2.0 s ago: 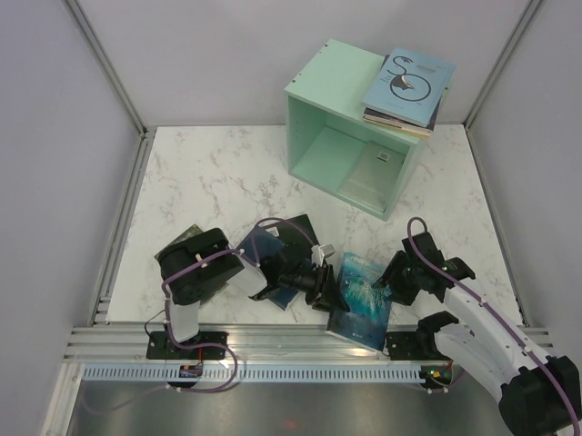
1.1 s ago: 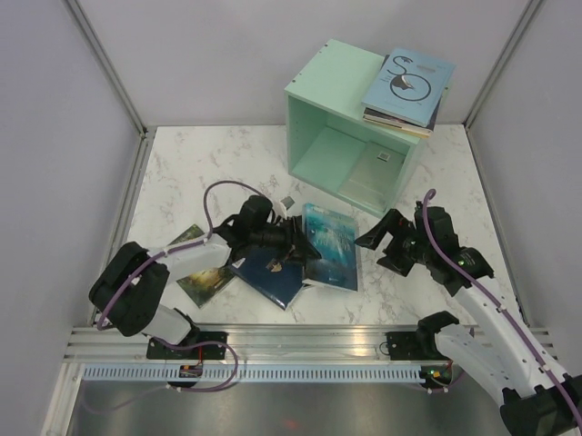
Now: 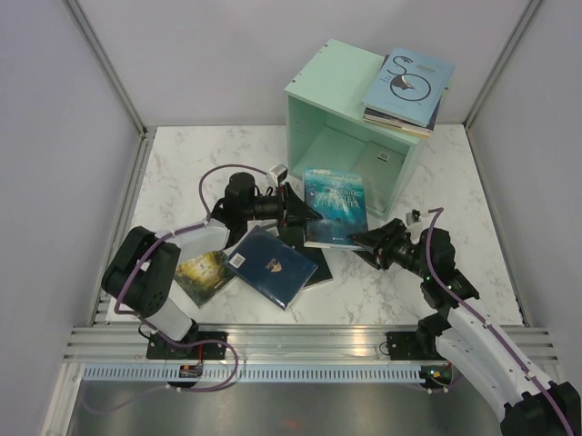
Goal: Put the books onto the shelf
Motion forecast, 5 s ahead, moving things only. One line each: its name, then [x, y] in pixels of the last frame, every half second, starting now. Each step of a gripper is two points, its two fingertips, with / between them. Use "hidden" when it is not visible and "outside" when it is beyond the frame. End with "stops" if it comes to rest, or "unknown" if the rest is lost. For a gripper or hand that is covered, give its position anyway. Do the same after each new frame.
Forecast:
teal ocean-cover book: [336, 208] [340, 210] [346, 215] [348, 217] [346, 216] [352, 209] [360, 190] [366, 175] [365, 182] [362, 192] [357, 205]
robot's left gripper: [320, 222]/[322, 217] [325, 221]/[327, 216] [330, 224]/[332, 219] [330, 228]/[333, 223] [323, 226]/[333, 215] [275, 214]/[290, 200] [265, 243]/[281, 231] [263, 254]/[278, 243] [261, 266]/[275, 257] [262, 268]/[276, 259] [261, 272]/[275, 263]
robot's right gripper: [348, 237]/[350, 246] [350, 230]/[350, 241] [351, 227]/[350, 235] [355, 235]/[355, 243] [354, 227]/[354, 232] [351, 219]/[352, 225] [356, 175]/[356, 181] [365, 187]/[365, 193] [370, 188]/[367, 204] [377, 211]/[373, 230] [375, 212]/[373, 231]

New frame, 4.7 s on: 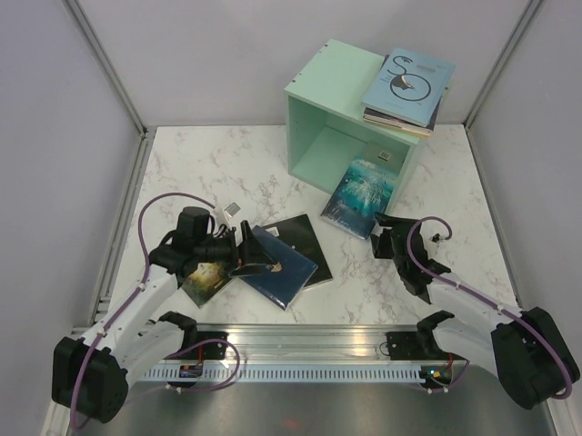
teal ocean-cover book: [360, 198] [354, 211] [354, 211] [354, 211] [354, 211] [361, 195] [362, 191] [353, 212] [353, 212] [355, 208] [371, 178]
robot's left gripper: [261, 270]/[275, 261] [260, 273]/[274, 265] [258, 273]/[272, 265] [256, 273]/[271, 264] [256, 271]/[272, 262] [257, 271]/[272, 261] [256, 271]/[272, 261] [256, 271]/[271, 261] [255, 272]/[272, 261] [253, 275]/[269, 265] [250, 285]/[266, 275]
robot's right gripper: [376, 214]/[372, 233] [339, 203]/[343, 216] [330, 248]/[331, 248] [333, 243]/[334, 244] [335, 247]/[335, 247] [350, 233]/[350, 233] [349, 214]/[349, 214] [331, 211]/[332, 212] [324, 248]/[327, 249] [327, 243]/[329, 244] [358, 212]/[361, 213]

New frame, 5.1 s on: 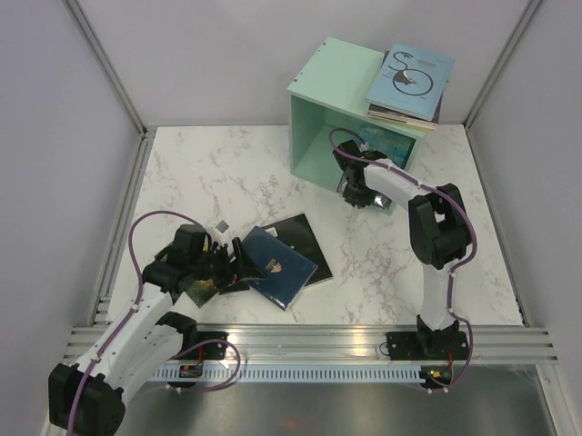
navy book with crest: [271, 267] [271, 267] [271, 267] [271, 267] [272, 268] [275, 270] [276, 268] [279, 265] [279, 259] [292, 253] [272, 270]
robot's left gripper: [249, 286]/[266, 275] [249, 285]/[266, 275] [245, 282]/[263, 268] [237, 301]/[257, 281] [256, 290]/[274, 269] [249, 279]/[262, 259] [253, 275]/[264, 257] [259, 270]/[267, 256] [273, 266]/[279, 256] [282, 221]/[282, 221] [287, 270]/[300, 264]
robot's right gripper: [358, 205]/[361, 206] [363, 192]/[365, 193] [343, 193]/[353, 197] [297, 230]/[309, 234] [295, 253]/[305, 257] [297, 270]/[306, 274] [294, 273]/[303, 276] [294, 273]/[303, 277] [293, 273]/[301, 277] [308, 256]/[319, 264] [313, 258]/[323, 266]

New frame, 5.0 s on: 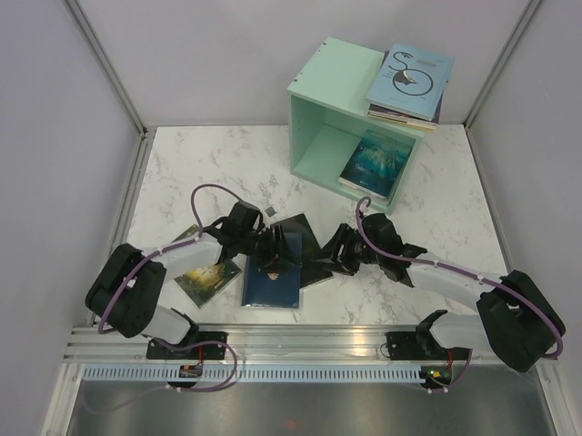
navy book with crest: [272, 270] [272, 270] [272, 270] [272, 270] [270, 269] [273, 264] [276, 255] [278, 245] [281, 231] [283, 228] [286, 225]
robot's left gripper: [287, 270]/[300, 264] [246, 249]/[269, 241] [243, 263]/[266, 253] [252, 258]/[273, 249] [253, 258]/[265, 252] [271, 248]/[277, 243] [277, 242]/[281, 238] [279, 230]/[282, 227] [281, 213]/[283, 210] [280, 211]/[282, 207] [281, 209]/[282, 205]
robot's right gripper: [313, 258]/[323, 266] [315, 260]/[325, 268] [303, 248]/[313, 256] [293, 257]/[301, 263] [296, 262]/[297, 263] [294, 261]/[295, 262] [294, 261]/[296, 263] [305, 249]/[317, 260] [311, 238]/[317, 253] [313, 233]/[318, 249] [320, 236]/[323, 249]

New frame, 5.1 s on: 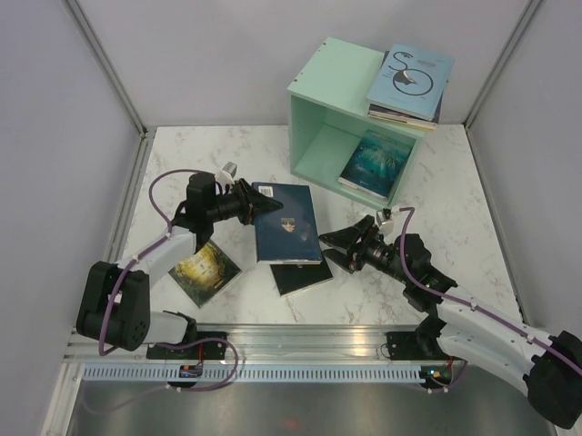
navy book with crest: [286, 223] [288, 217] [298, 217] [327, 205] [357, 182] [371, 173] [373, 174] [373, 175] [372, 176] [374, 169] [377, 163]
robot's left gripper: [280, 208]/[282, 204] [282, 202]/[282, 197] [292, 201]/[292, 196] [254, 208]/[266, 191] [243, 229]/[256, 214] [244, 247]/[255, 233] [246, 248]/[256, 235] [249, 246]/[259, 233] [250, 244]/[259, 232] [250, 245]/[259, 233] [250, 250]/[259, 238]
robot's right gripper: [319, 237]/[322, 251] [310, 238]/[312, 250] [303, 243]/[304, 246] [329, 230]/[330, 233] [357, 193]/[357, 198] [372, 181]/[371, 187] [383, 194]/[379, 212] [372, 199]/[371, 216] [358, 206]/[359, 211] [354, 195]/[354, 196] [356, 185]/[356, 186]

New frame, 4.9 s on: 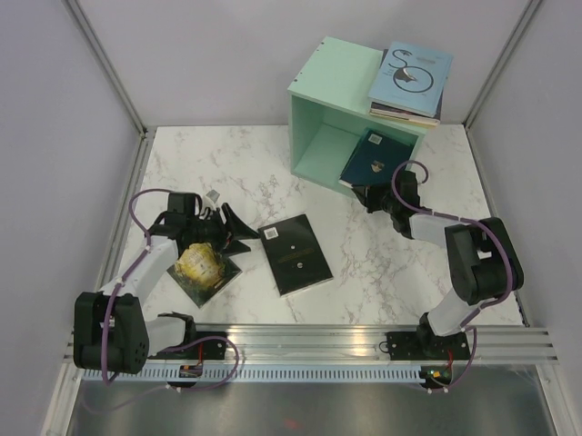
black book: [295, 254] [295, 254] [295, 254] [291, 253] [284, 246] [289, 229] [294, 212] [298, 202] [299, 203] [313, 204] [332, 212]
robot's left gripper: [250, 248]/[259, 236] [250, 261]/[259, 249] [249, 278]/[263, 265] [266, 273]/[284, 261] [275, 268]/[284, 261] [280, 254]/[284, 251] [295, 216]/[298, 213] [301, 214]/[303, 210] [303, 216]/[304, 212] [306, 232]/[313, 219] [296, 244]/[308, 230]
robot's right gripper: [355, 187]/[355, 187] [357, 181]/[358, 193] [342, 193]/[351, 203] [313, 249]/[324, 253] [294, 247]/[304, 250] [305, 247]/[325, 255] [331, 246]/[338, 268] [326, 226]/[330, 248] [323, 220]/[323, 224] [333, 224]/[333, 226] [355, 225]/[355, 227]

